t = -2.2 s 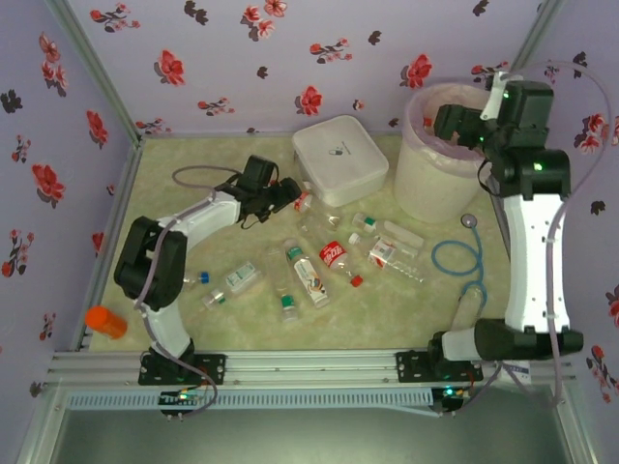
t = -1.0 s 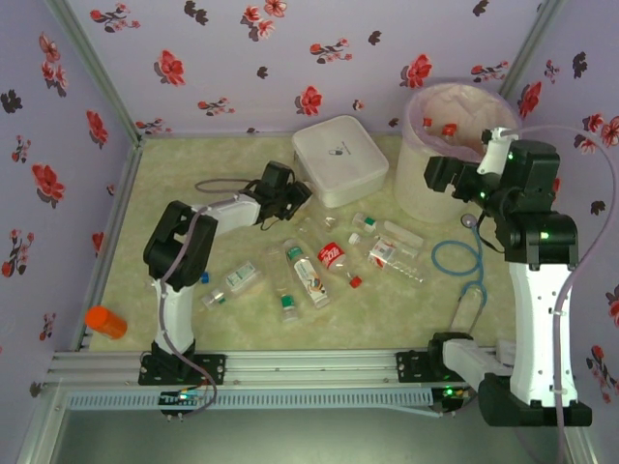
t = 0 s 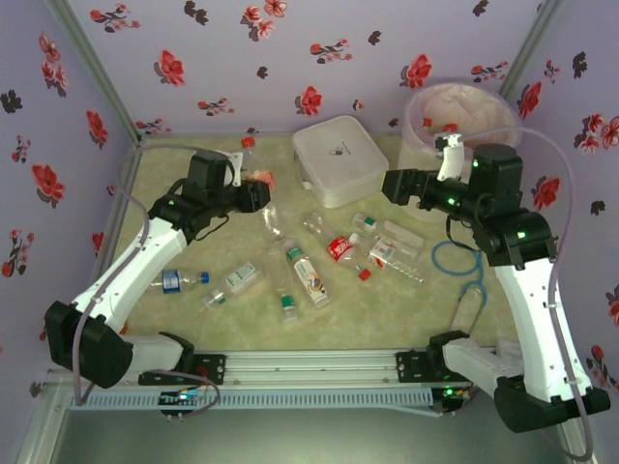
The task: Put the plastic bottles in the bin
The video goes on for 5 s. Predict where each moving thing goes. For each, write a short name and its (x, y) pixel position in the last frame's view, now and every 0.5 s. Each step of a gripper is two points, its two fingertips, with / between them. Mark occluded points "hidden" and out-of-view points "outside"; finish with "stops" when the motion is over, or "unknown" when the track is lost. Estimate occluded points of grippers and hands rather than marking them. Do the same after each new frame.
clear bottle with red cap and red label: (264, 193) (281, 207) (294, 212) (302, 210) (307, 210) (383, 154) (457, 127) (472, 114) (452, 126) (453, 125) hidden
robot's left gripper: (255, 191)/(267, 191) (275, 209)/(285, 214) (287, 213)/(295, 218) (296, 210)/(303, 215) (301, 211)/(308, 216) (284, 200)/(305, 211) (252, 200)/(281, 202) (245, 205)/(273, 202) (243, 205)/(271, 201) (241, 209)/(269, 204) (221, 227)/(253, 218)
robot's right gripper: (385, 175)/(415, 175) (366, 182)/(390, 186) (342, 170)/(362, 176) (306, 168)/(323, 175) (306, 169)/(312, 171) (380, 111)/(389, 111) (485, 72)/(500, 72) (483, 65)/(496, 66) (462, 97)/(472, 97) (479, 64)/(480, 64) (456, 101)/(468, 101)

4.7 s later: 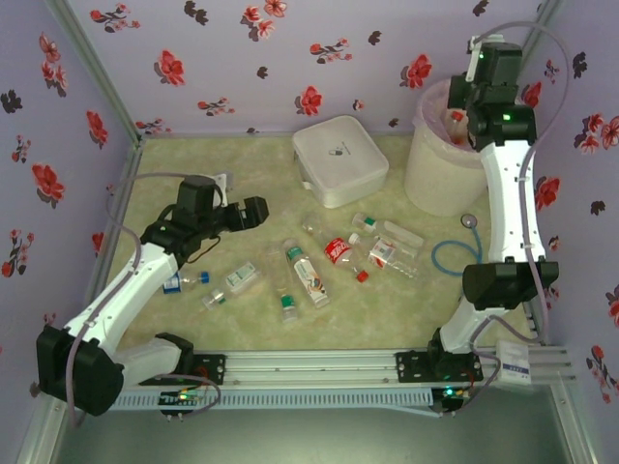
water bottle with blue cap and label: (178, 281) (178, 281) (178, 281) (178, 281) (206, 260) (253, 226) (300, 192) (323, 176) (374, 143) (445, 98) hidden
robot's left gripper: (235, 213)/(264, 206) (192, 237)/(229, 224) (170, 291)/(191, 258) (185, 293)/(193, 261) (189, 277)/(193, 262) (245, 205)/(254, 197) (311, 197)/(316, 196) (322, 198)/(326, 199) (309, 196)/(326, 197) (242, 222)/(276, 218) (218, 252)/(255, 252)
robot's right gripper: (471, 80)/(472, 80) (438, 108)/(469, 110) (421, 129)/(454, 132) (421, 132)/(455, 135) (425, 140)/(459, 145) (405, 142)/(430, 149) (340, 159)/(357, 166) (315, 169)/(328, 175) (359, 126)/(370, 129) (452, 90)/(470, 91) (455, 106)/(471, 107)

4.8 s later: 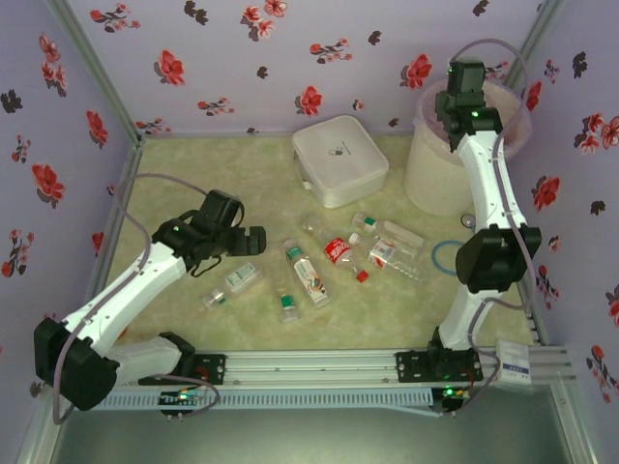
small clear bottle with green-white label: (235, 283) (235, 283) (235, 283) (235, 283) (240, 274) (262, 232) (284, 210) (301, 192) hidden hidden hidden
robot's left gripper: (222, 241)/(258, 239) (217, 262)/(253, 263) (220, 269)/(255, 272) (218, 282)/(253, 286) (225, 283)/(243, 285) (255, 227)/(272, 228) (286, 208)/(300, 209) (292, 202)/(306, 203) (284, 204)/(312, 204) (276, 210)/(304, 208) (256, 232)/(288, 225)
robot's right gripper: (453, 101)/(470, 101) (450, 126)/(464, 128) (440, 129)/(469, 136) (451, 100)/(488, 111) (444, 108)/(481, 122) (369, 152)/(390, 160) (308, 170)/(330, 179) (302, 178)/(315, 183) (345, 136)/(360, 140) (470, 62)/(496, 67) (451, 90)/(474, 90)

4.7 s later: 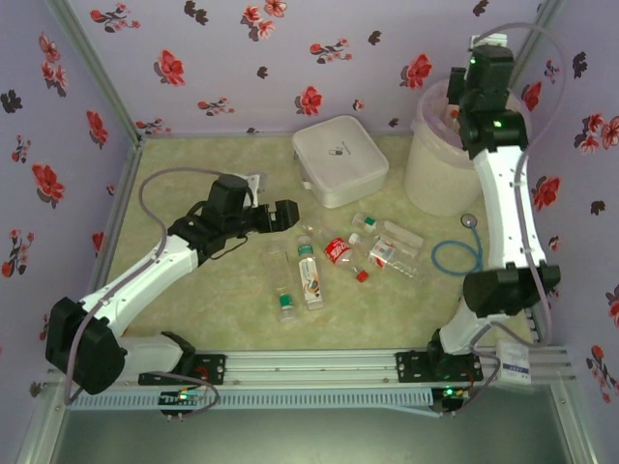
clear bottle with red cap and red label: (449, 126) hidden hidden hidden (451, 126) (455, 123) (462, 119) stops
clear bottle with green neck band: (281, 279) (281, 279) (281, 279) (281, 279) (281, 279) (280, 276) (279, 273) (279, 273) (280, 274) (276, 269) (278, 248)
robot's left gripper: (267, 214)/(296, 210) (257, 243)/(290, 238) (262, 263)/(297, 261) (263, 277)/(298, 274) (263, 296)/(296, 292) (267, 292)/(284, 289) (279, 236)/(292, 237) (290, 227)/(307, 230) (259, 280)/(291, 282) (267, 283)/(288, 284) (265, 250)/(281, 251)
robot's right gripper: (465, 74)/(489, 76) (450, 98)/(471, 98) (450, 106)/(469, 110) (444, 116)/(472, 124) (450, 102)/(488, 115) (443, 107)/(478, 124) (400, 154)/(423, 167) (356, 161)/(376, 172) (357, 160)/(381, 173) (359, 164)/(381, 176) (335, 178)/(354, 187)

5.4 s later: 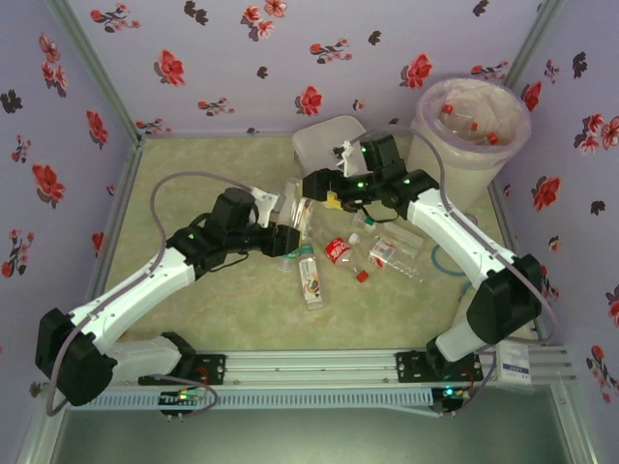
clear bottle with red cap and red label: (464, 120) (464, 120) (464, 120) (464, 120) (464, 120) hidden hidden hidden (438, 140) stops
clear bottle with green neck band: (295, 221) (302, 219) (360, 172) (471, 98) (482, 89) (468, 103) (455, 117) (441, 130) (409, 143) (400, 143) (400, 143)
white bin with pink liner: (462, 146) (462, 146) (462, 146) (462, 146) (462, 146) (460, 147) (457, 147) (455, 148) (427, 163) stops
robot's left gripper: (287, 232)/(300, 236) (294, 231)/(307, 237) (284, 221)/(311, 231) (272, 231)/(301, 237) (268, 229)/(298, 234) (273, 235)/(303, 238) (273, 238)/(303, 240) (272, 242)/(302, 242) (267, 243)/(298, 243) (276, 258)/(307, 256) (292, 288)/(326, 287)
robot's right gripper: (300, 192)/(322, 201) (300, 194)/(310, 197) (362, 147)/(372, 151) (480, 79)/(494, 86) (486, 69)/(504, 73) (457, 90)/(474, 91) (447, 98)/(462, 99) (438, 112)/(451, 117) (405, 128)/(426, 140) (422, 112)/(457, 124) (428, 150)/(465, 162)

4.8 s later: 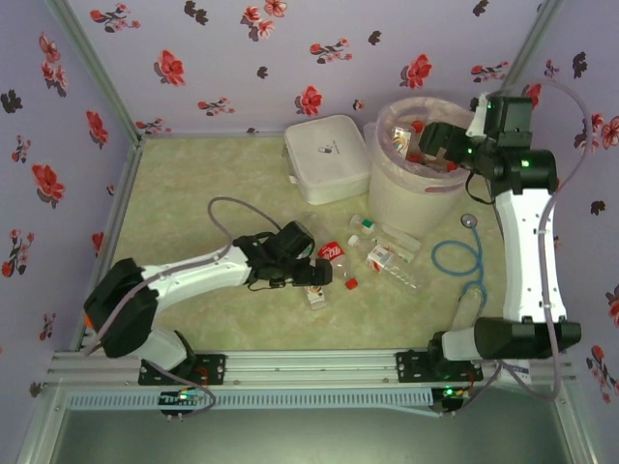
tea bottle with white picture label: (310, 275) (299, 258) (286, 232) (287, 192) (306, 194) (311, 192) (373, 155) hidden hidden (434, 155) (431, 156)
robot's left gripper: (293, 278)/(326, 276) (294, 293)/(317, 292) (278, 255)/(295, 256) (285, 218)/(298, 223) (301, 216)/(312, 222) (303, 216)/(315, 224) (287, 219)/(312, 230) (282, 221)/(309, 226) (297, 234)/(329, 239) (296, 235)/(329, 240) (301, 239)/(333, 241)
robot's right gripper: (429, 138)/(466, 150) (427, 151)/(462, 164) (409, 135)/(434, 149) (321, 164)/(338, 166) (305, 163)/(321, 164) (308, 161)/(318, 162) (371, 122)/(383, 122) (479, 98)/(499, 98) (448, 108)/(465, 108) (427, 139)/(441, 139) (419, 150)/(443, 151)

